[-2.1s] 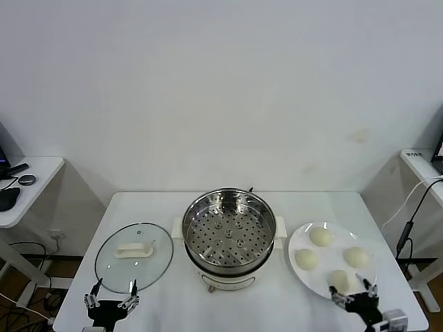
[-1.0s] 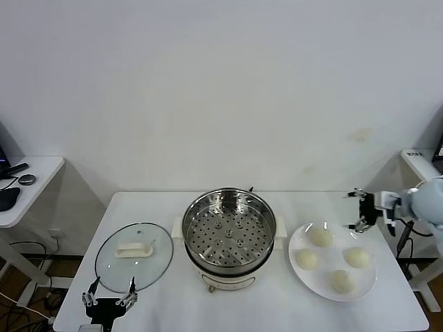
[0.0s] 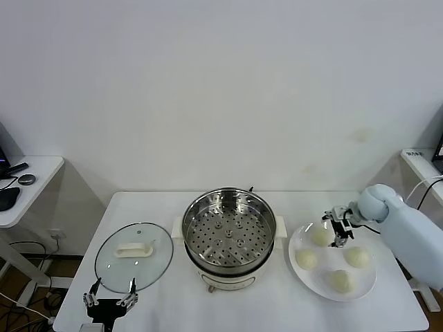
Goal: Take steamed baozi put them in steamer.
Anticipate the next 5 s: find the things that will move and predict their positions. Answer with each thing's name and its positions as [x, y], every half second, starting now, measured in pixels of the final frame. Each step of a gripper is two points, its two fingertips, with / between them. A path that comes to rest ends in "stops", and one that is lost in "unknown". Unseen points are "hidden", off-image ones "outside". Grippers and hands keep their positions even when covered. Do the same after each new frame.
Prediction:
white baozi: [321, 237] [321, 237] [320, 236] [314, 221] [279, 185] [240, 177] [224, 191] [225, 201] [227, 211] [226, 214] [226, 215]
robot's left gripper: [100, 277]/[133, 278] [100, 279]/[133, 280] [102, 280]/[134, 280] [104, 278]/[136, 279] [100, 273]/[133, 273] [97, 266]/[131, 267] [96, 263]/[131, 263] [98, 260]/[133, 260] [100, 259]/[134, 259] stops
robot's right gripper: [320, 223]/[327, 245] [318, 226]/[325, 248] [317, 226]/[323, 245] [315, 218]/[320, 233] [269, 168]/[277, 184] [215, 171]/[230, 184] [218, 192]/[236, 198] [222, 204]/[240, 207] [219, 212]/[237, 215] [213, 208]/[238, 214] [234, 161]/[253, 183]

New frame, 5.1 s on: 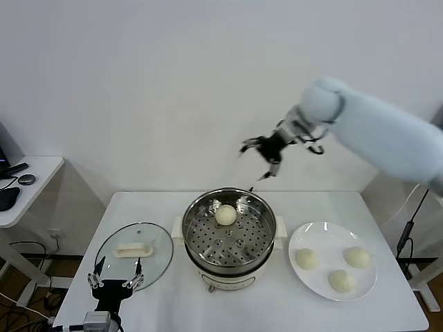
white baozi: [307, 259] [307, 259] [307, 259] [306, 259] [305, 259] [305, 259] [306, 258] [308, 252] [303, 228] [275, 208] [237, 221]
robot's left gripper: [104, 257]/[138, 258] [106, 255]/[140, 256] [104, 259]/[138, 259] [103, 260]/[137, 261] [102, 261]/[136, 261] [102, 261]/[136, 261] [102, 261]/[136, 261] [103, 260]/[137, 260] [104, 254]/[138, 254] [107, 248]/[142, 249] [110, 247]/[144, 247]
robot's right gripper: [250, 157]/[267, 181] [300, 198]/[310, 224] [305, 228]/[311, 252] [304, 241]/[310, 266] [304, 245]/[311, 268] [304, 248]/[311, 272] [302, 249]/[309, 271] [306, 249]/[310, 262] [304, 218]/[308, 231] [263, 193]/[266, 206] [219, 214]/[222, 228]

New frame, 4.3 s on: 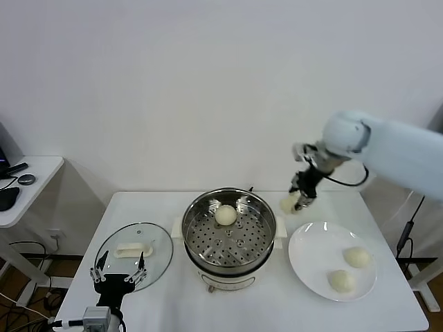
white baozi: [290, 203] [252, 216] [215, 228] [204, 234] stops
robot's left gripper: [107, 251]/[141, 252] [110, 248]/[144, 248] [109, 246]/[144, 246] [107, 244]/[141, 243] [110, 243]/[144, 242] [110, 246]/[143, 244] [109, 253]/[142, 252] [108, 261]/[141, 260] stops
robot's right gripper: [284, 197]/[287, 211] [233, 204]/[236, 217] [207, 224]/[209, 238] [201, 230]/[203, 244] [201, 218]/[204, 243] [234, 188]/[240, 214] [305, 199]/[314, 226] [334, 242]/[346, 269] [339, 260]/[352, 287] [341, 266]/[354, 292] [338, 268]/[350, 293]

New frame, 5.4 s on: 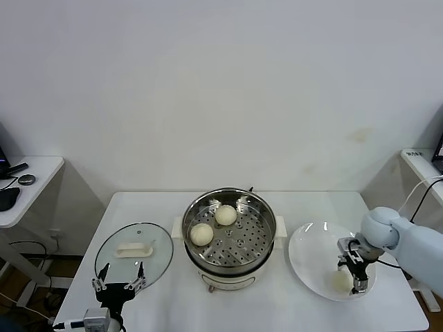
white baozi: [342, 281] [342, 280] [341, 272] [308, 215] [255, 191] [231, 218] [223, 244] [221, 252] stops
robot's left gripper: [108, 263]/[141, 262] [109, 263]/[141, 262] [111, 261]/[144, 260] [109, 257]/[142, 256] [106, 257]/[139, 255] [104, 255]/[138, 253] [105, 253]/[139, 252] [105, 253]/[139, 251] [107, 253]/[141, 251] [108, 254]/[142, 253] [107, 259]/[141, 259]
robot's right gripper: [338, 272]/[349, 295] [339, 275]/[346, 290] [338, 265]/[342, 275] [302, 204]/[306, 214] [243, 189]/[251, 198] [226, 221]/[237, 224] [216, 248]/[227, 248] [214, 255]/[231, 253] [212, 242]/[242, 241] [258, 199]/[280, 222] [326, 218]/[337, 244]

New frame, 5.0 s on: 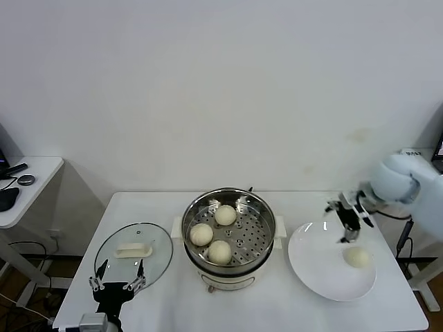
white baozi: [357, 257] [357, 257] [357, 257] [357, 257] [356, 256] [356, 255] [338, 231] [285, 203] [258, 209] [249, 220] [252, 225]
robot's left gripper: [107, 259]/[141, 259] [106, 265]/[140, 264] [108, 267]/[141, 267] [108, 269]/[141, 268] [108, 269]/[141, 268] [109, 270]/[141, 269] [107, 263]/[140, 262] [107, 252]/[140, 252] [104, 248]/[139, 247] stops
robot's right gripper: [326, 218]/[337, 244] [350, 236]/[361, 261] [353, 243]/[362, 267] [351, 245]/[360, 269] [351, 246]/[359, 269] [354, 249]/[359, 263] [339, 229]/[343, 242] [277, 195]/[282, 209] [253, 205]/[257, 219] [247, 220]/[250, 233] [249, 218]/[254, 237]

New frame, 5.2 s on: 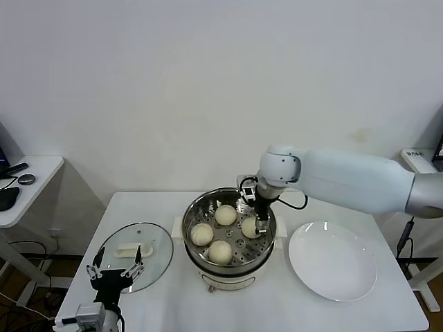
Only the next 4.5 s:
robot's left gripper: [104, 247]/[138, 246] [97, 242]/[133, 238] [92, 232]/[128, 228] [96, 212]/[127, 223] [119, 224]/[131, 240] [126, 238]/[133, 254] [122, 239]/[129, 255] [124, 234]/[128, 249] [123, 230]/[127, 245] [122, 225]/[125, 240]
robot's right gripper: [250, 211]/[255, 235] [248, 168]/[244, 194] [284, 129]/[263, 145] [342, 183]/[317, 184] [360, 201]/[334, 198] [365, 210]/[339, 206] [364, 214]/[338, 209] [363, 216]/[337, 211] stops

